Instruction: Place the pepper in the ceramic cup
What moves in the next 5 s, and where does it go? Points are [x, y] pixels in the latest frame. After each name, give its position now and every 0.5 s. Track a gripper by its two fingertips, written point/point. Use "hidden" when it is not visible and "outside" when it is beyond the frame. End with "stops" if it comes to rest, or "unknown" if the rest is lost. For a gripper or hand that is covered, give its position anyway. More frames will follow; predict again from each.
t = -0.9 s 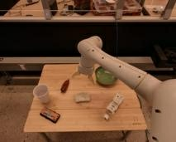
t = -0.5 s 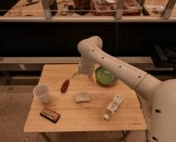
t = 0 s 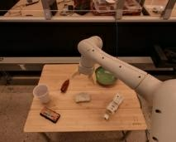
dark red pepper: [65, 86] [65, 86] [65, 86] [65, 86] [65, 86] [65, 86] [65, 86] [65, 86] [65, 86] [63, 85] [56, 80]
robot's right gripper: [93, 84]/[74, 78] [93, 84]/[74, 78] [93, 84]/[74, 78] [89, 82]/[71, 77] [77, 80]/[61, 77] [76, 81]/[60, 78] [71, 85]/[55, 83] [73, 86]/[57, 85] [70, 88]/[62, 87] [68, 86]/[61, 86] [61, 81]/[54, 81]

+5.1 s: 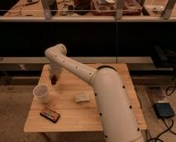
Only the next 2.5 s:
dark red pepper: [54, 79] [46, 74] [43, 78] [42, 86] [41, 89] [43, 88]
robot's right gripper: [59, 80]/[52, 80] [52, 75]/[44, 75] [48, 78]/[39, 77] [47, 86]/[38, 86] [49, 88]/[31, 89] [50, 87]/[29, 89]

